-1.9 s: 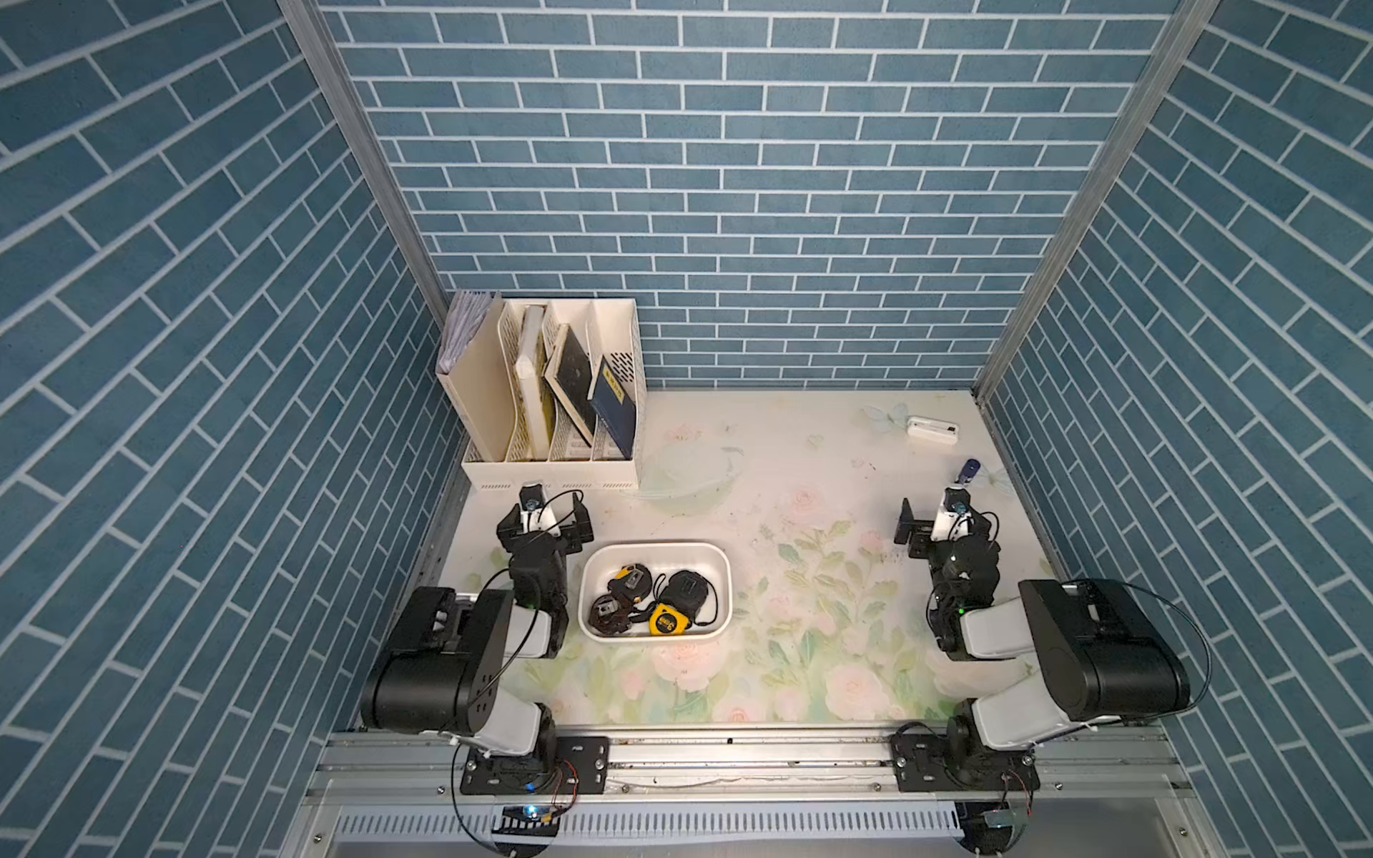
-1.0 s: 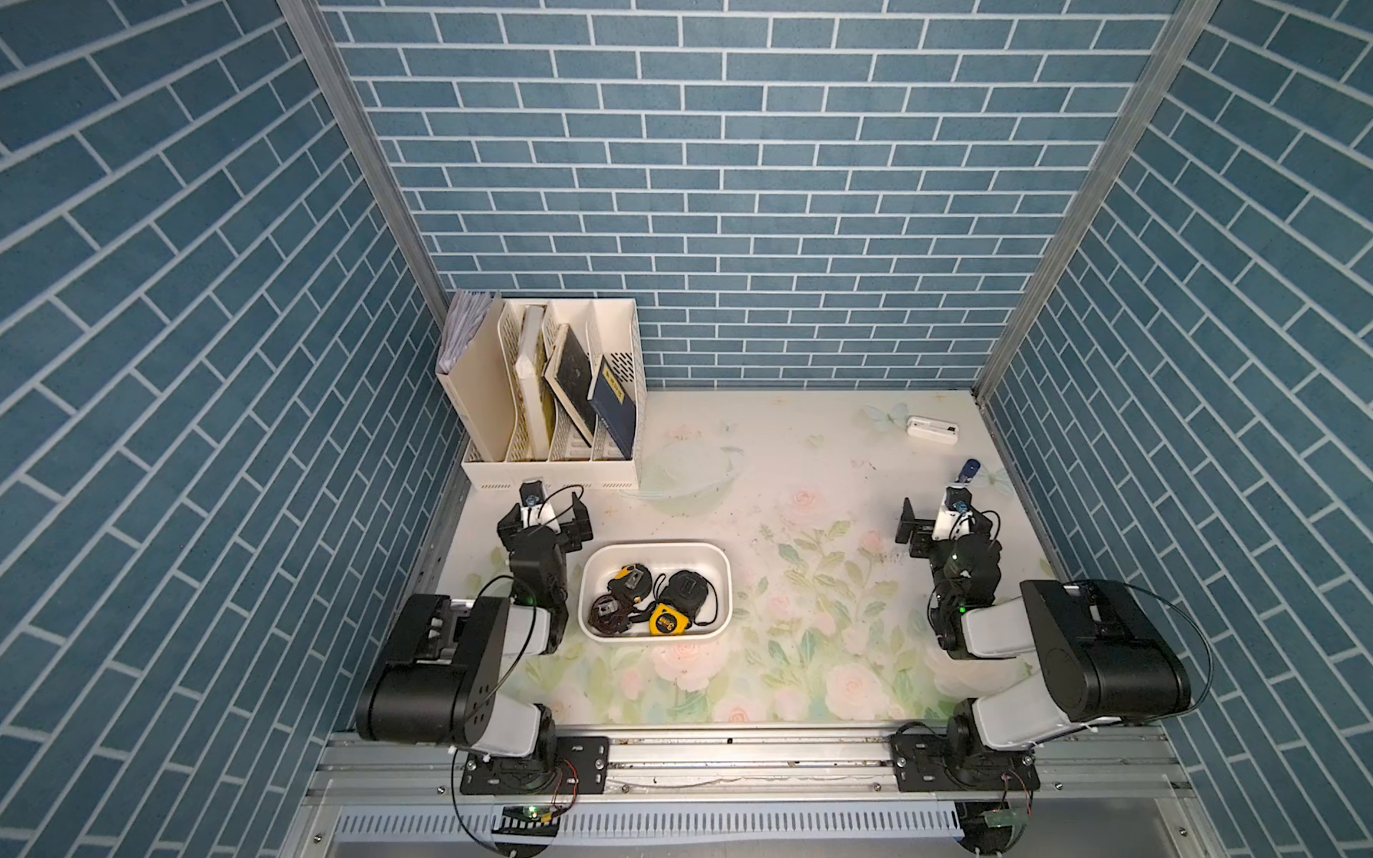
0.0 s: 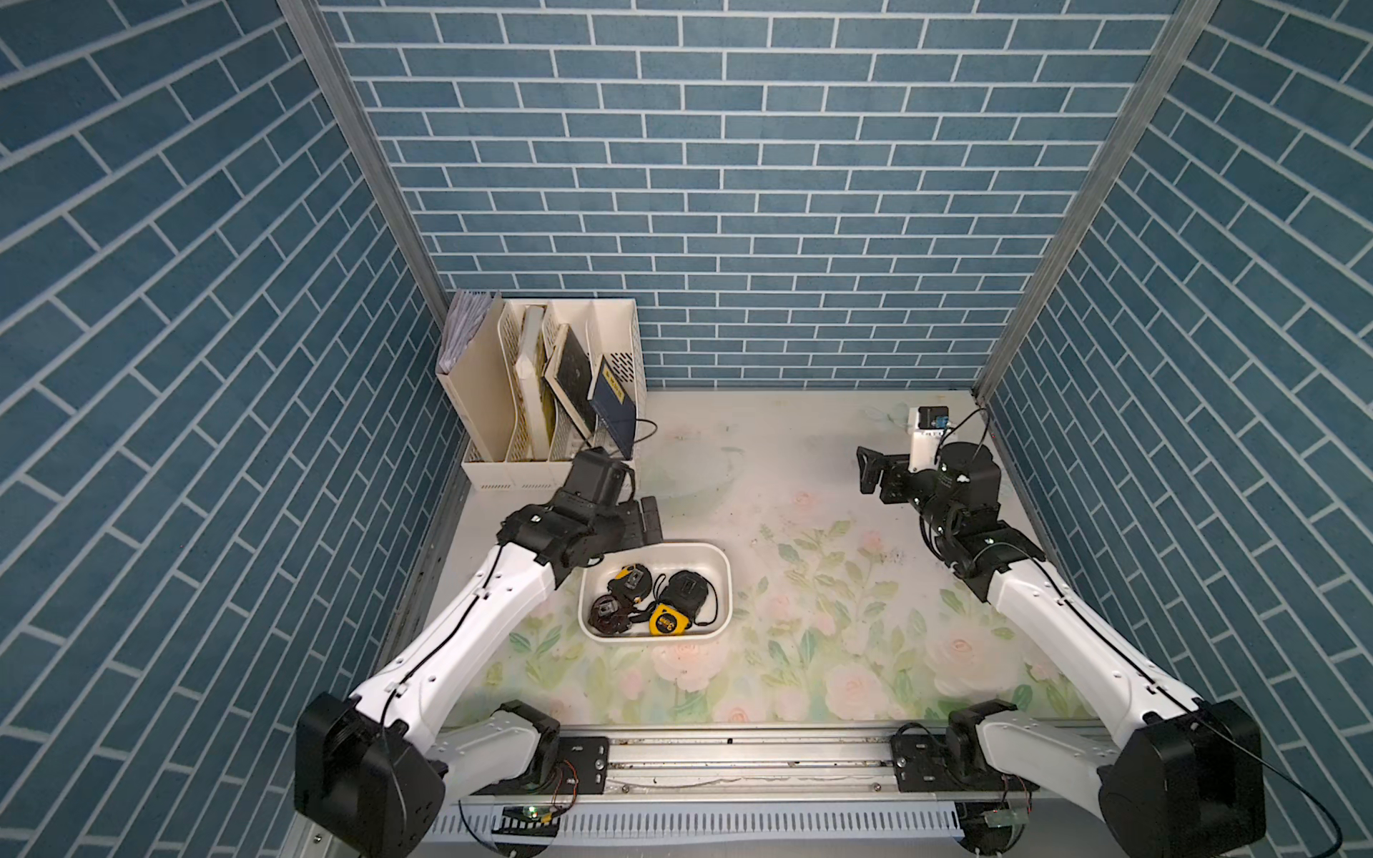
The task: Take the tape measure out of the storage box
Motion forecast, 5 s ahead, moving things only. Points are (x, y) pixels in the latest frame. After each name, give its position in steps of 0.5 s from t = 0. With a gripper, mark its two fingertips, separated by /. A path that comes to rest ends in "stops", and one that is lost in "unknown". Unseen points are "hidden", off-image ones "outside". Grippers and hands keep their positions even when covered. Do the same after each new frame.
black tape measure with yellow accents: (631, 581) hidden hidden hidden hidden (644, 562) (653, 520) (683, 472) (720, 462) (736, 469) (737, 472)
left gripper: (603, 536)/(659, 536) (617, 573)/(671, 573) (612, 586)/(663, 584) (613, 589)/(665, 585) (616, 591)/(659, 587) (621, 581)/(659, 575) (637, 528)/(670, 528) (675, 461)/(701, 482) (709, 440)/(733, 475) (722, 447)/(741, 484) (722, 450)/(737, 487)
right gripper: (860, 448)/(916, 455) (863, 461)/(918, 467) (865, 466)/(918, 472) (865, 469)/(918, 474) (865, 470)/(918, 474) (863, 473)/(917, 477) (850, 481)/(901, 484) (809, 479)/(854, 475) (752, 492)/(792, 476) (732, 495)/(767, 475) (729, 490)/(758, 468)

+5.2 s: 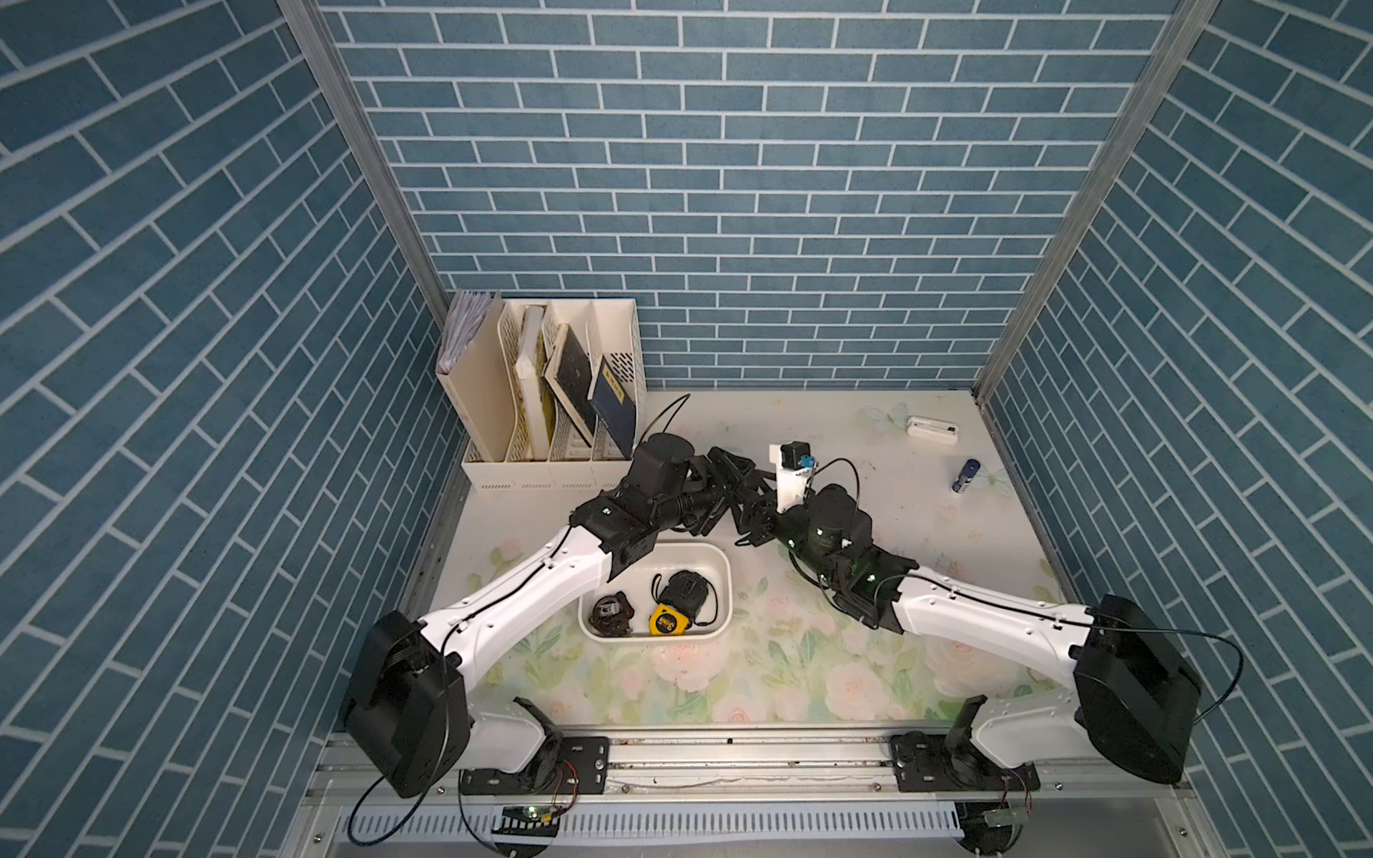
black tape measure with yellow accents: (736, 472) (738, 463) (742, 463) hidden hidden (852, 534) stops
left gripper: (721, 450)/(736, 487) (719, 442)/(738, 480) (714, 438)/(734, 483) (704, 438)/(729, 469) (661, 511)/(696, 517) (645, 519)/(685, 519) (644, 519)/(684, 519) (644, 521)/(686, 521) (643, 545)/(692, 541) (659, 592)/(714, 596) (663, 600)/(719, 610)
right gripper: (727, 489)/(755, 465) (727, 480)/(751, 455) (736, 478)/(761, 458) (771, 501)/(806, 490) (806, 563)/(832, 539) (837, 558)/(860, 530) (837, 562)/(864, 528) (826, 551)/(865, 528) (811, 515)/(864, 513) (828, 504)/(880, 502) (829, 507)/(880, 505)

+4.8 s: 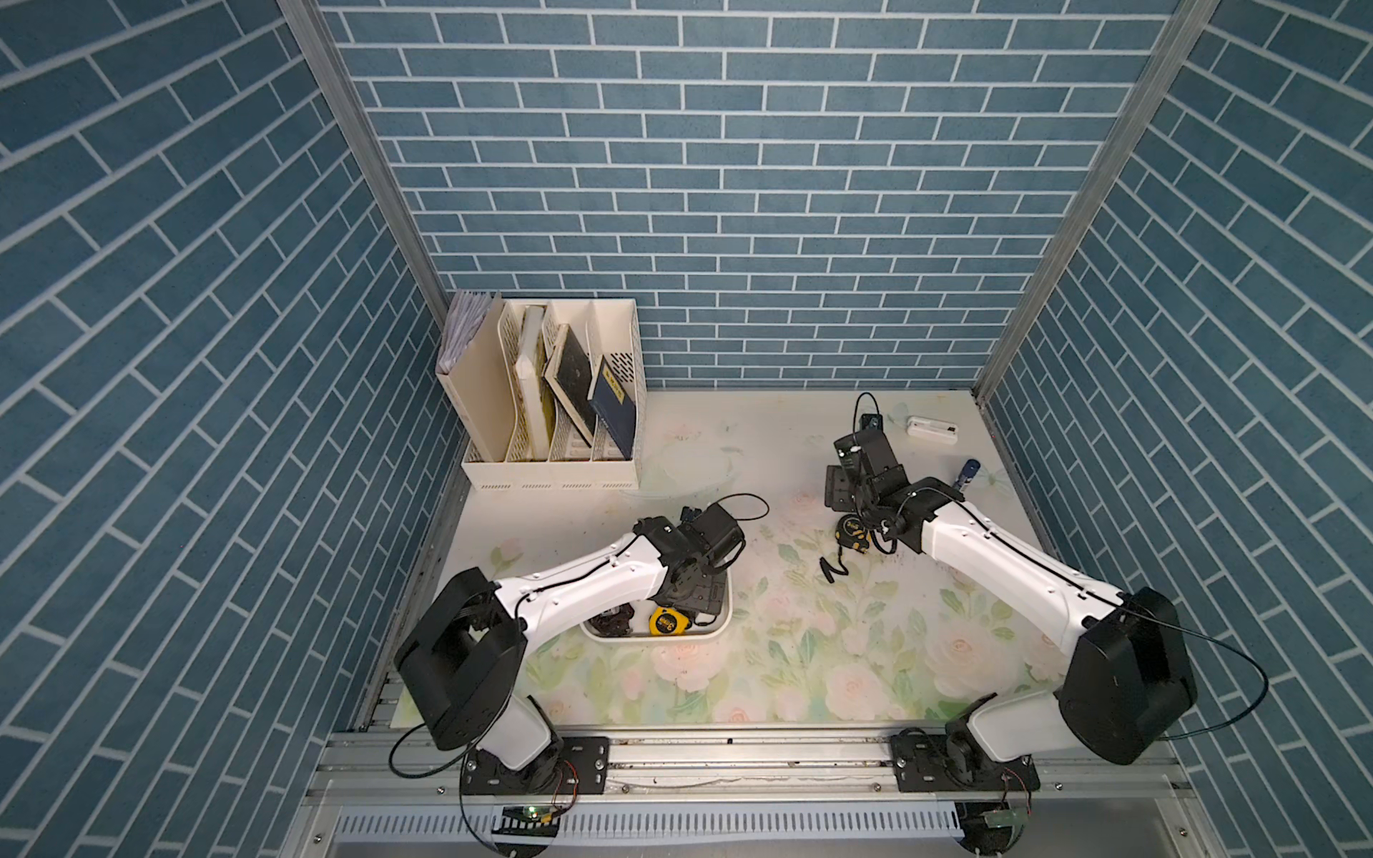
black tape measure: (684, 592) (684, 592) (684, 592) (684, 592) (684, 592) (684, 545) (696, 475) (736, 454) stops
left gripper: (661, 601)/(717, 609) (667, 599)/(723, 611) (665, 598)/(721, 609) (665, 596)/(716, 609) (663, 596)/(708, 607) (659, 560)/(710, 562) (689, 453)/(713, 494) (720, 426)/(753, 471) (717, 419)/(750, 464) (718, 420)/(747, 465) (704, 428)/(731, 478)
right gripper: (828, 506)/(880, 504) (830, 509)/(881, 507) (830, 511)/(882, 508) (830, 511)/(882, 508) (830, 511)/(882, 508) (828, 511)/(880, 508) (824, 487)/(863, 488) (769, 485)/(807, 470) (747, 489)/(782, 466) (734, 475)/(763, 446) (730, 469)/(757, 440)

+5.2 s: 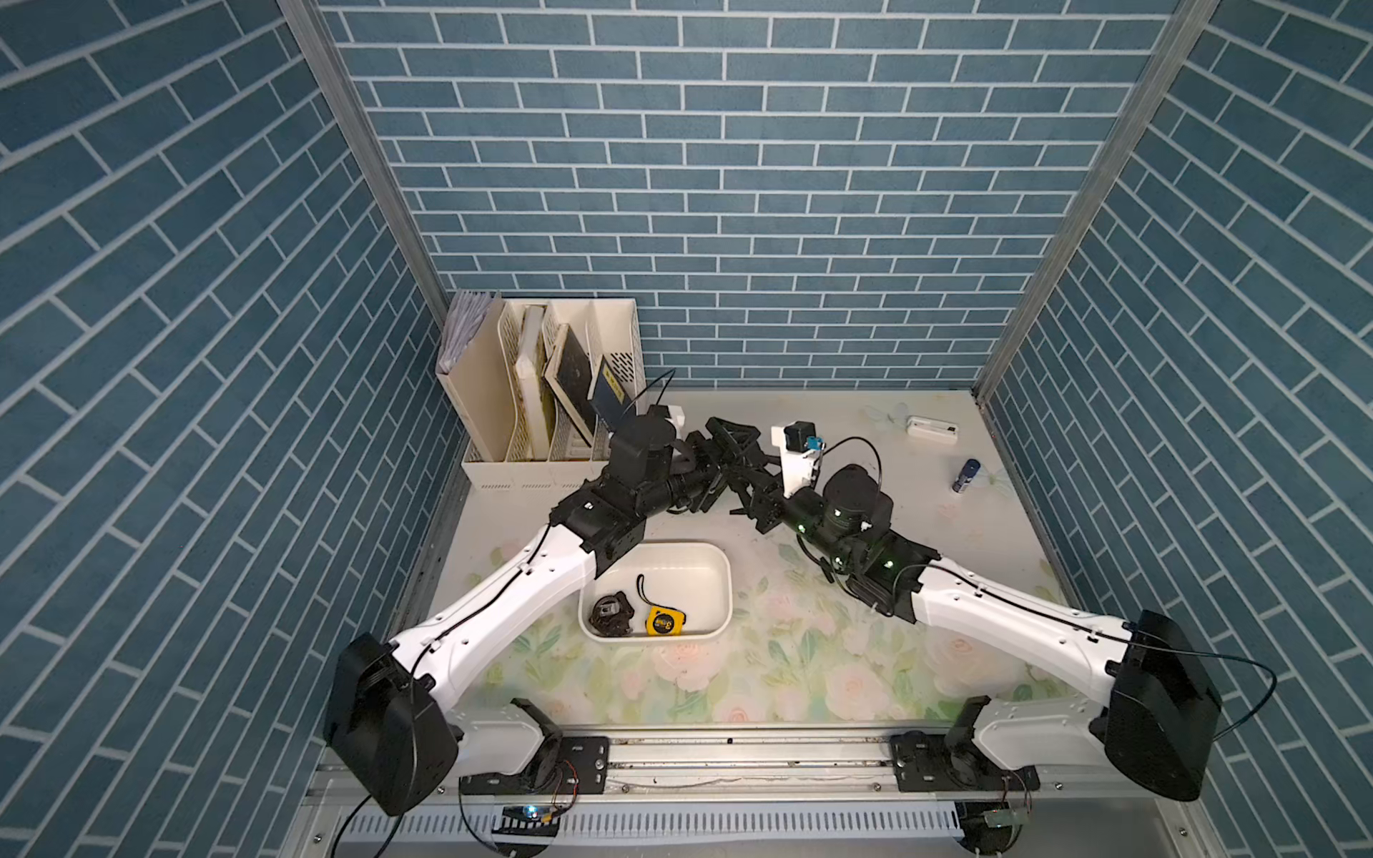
black tape measure: (738, 444) (796, 472) hidden (847, 574) stops
left gripper: (697, 431)/(723, 485) (705, 428)/(733, 460) (671, 480)/(702, 501) (651, 512)/(690, 512) (644, 515)/(684, 511) (644, 515)/(684, 511) (641, 522)/(683, 517) (632, 557)/(682, 553) (629, 592)/(686, 592) (606, 610)/(675, 608) (602, 616)/(673, 613)
right gripper: (729, 468)/(755, 440) (786, 477)/(815, 468) (823, 571)/(856, 557) (835, 591)/(863, 569) (839, 595)/(869, 570) (829, 597)/(870, 569) (814, 593)/(865, 569) (799, 566)/(850, 561) (801, 550)/(852, 547) stops

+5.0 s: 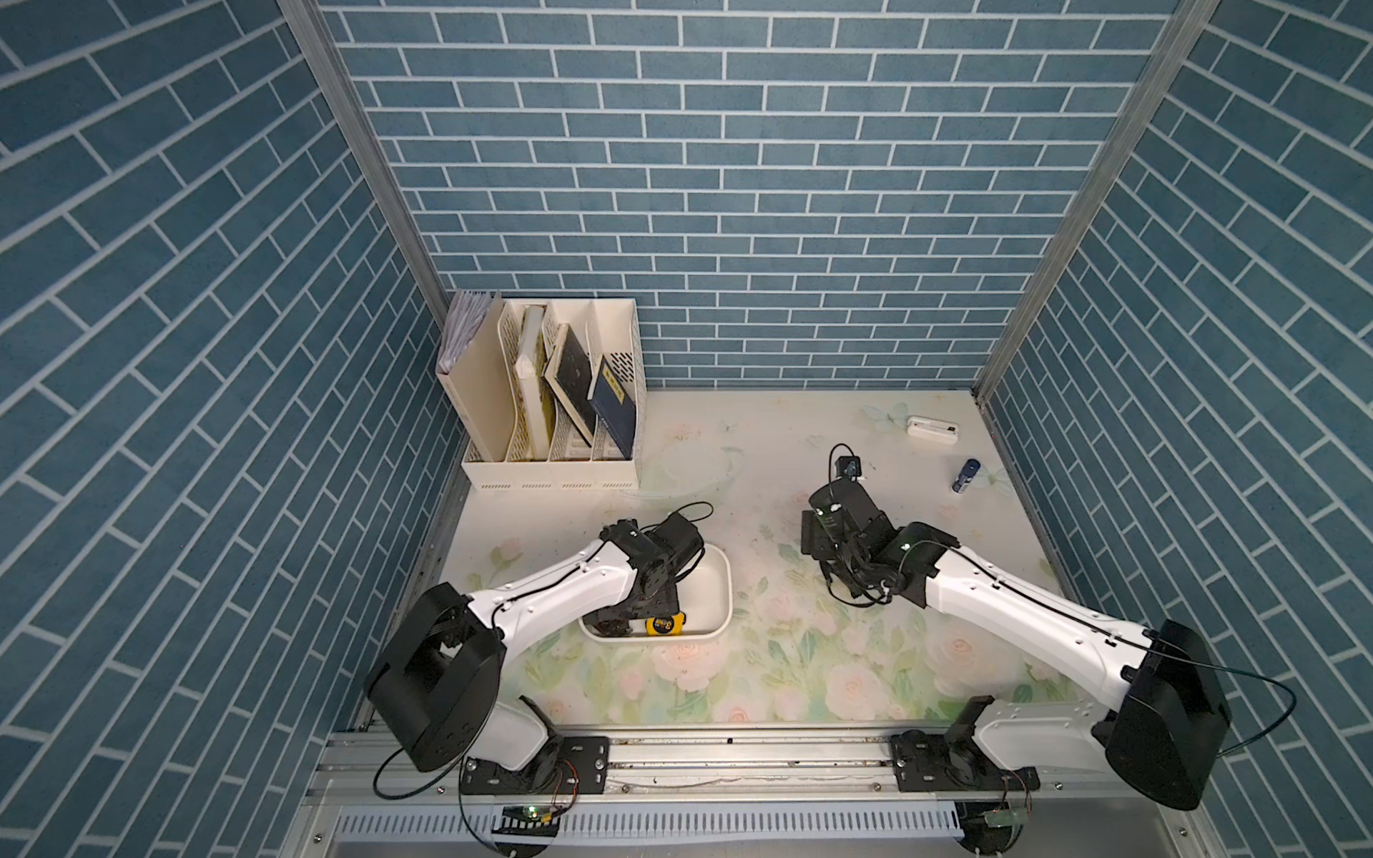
black and red tape measure: (611, 613) (611, 613) (611, 613) (615, 614) (621, 615) (622, 616) (622, 616) (628, 601) (639, 575) (680, 525) (733, 504)
left gripper: (603, 616)/(674, 613) (596, 616)/(670, 610) (592, 616)/(667, 609) (595, 614)/(671, 609) (602, 610)/(679, 606) (601, 606)/(677, 601) (596, 612)/(662, 611) (604, 604)/(659, 603) (614, 583)/(667, 579) (664, 525)/(701, 534) (732, 476)/(743, 521)
right gripper: (804, 551)/(856, 549) (805, 551)/(856, 549) (807, 551)/(857, 549) (807, 551)/(858, 549) (809, 551)/(858, 549) (809, 551)/(858, 549) (809, 551)/(858, 549) (810, 551)/(859, 549) (811, 551)/(860, 549) (796, 538)/(841, 533) (766, 511)/(800, 498)

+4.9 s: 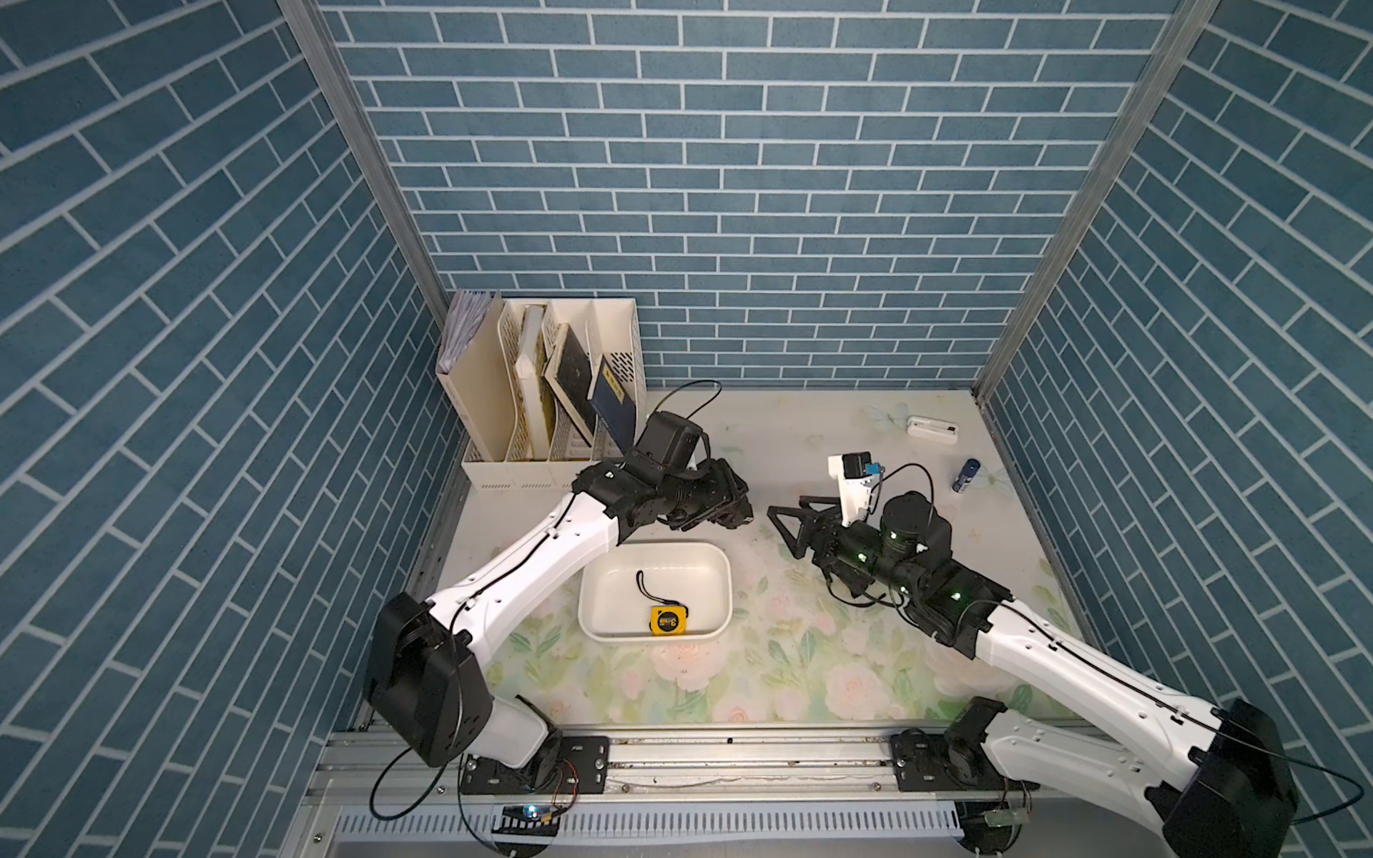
black and red tape measure: (732, 506) (739, 492) (739, 489) (733, 489) (732, 489) (732, 489) hidden (901, 560) stops
left gripper: (732, 478)/(742, 523) (734, 464)/(744, 511) (733, 461)/(741, 507) (729, 463)/(732, 508) (726, 460)/(725, 509) (715, 449)/(717, 500) (694, 436)/(714, 472) (685, 444)/(707, 478) (679, 452)/(700, 488) stops
right gripper: (768, 511)/(802, 498) (751, 513)/(783, 498) (736, 508)/(768, 490) (728, 505)/(758, 483) (722, 499)/(747, 477) (744, 507)/(768, 488) (801, 535)/(832, 524) (876, 573)/(908, 558) (894, 590)/(928, 579) (895, 594)/(936, 581) (896, 589)/(943, 579)

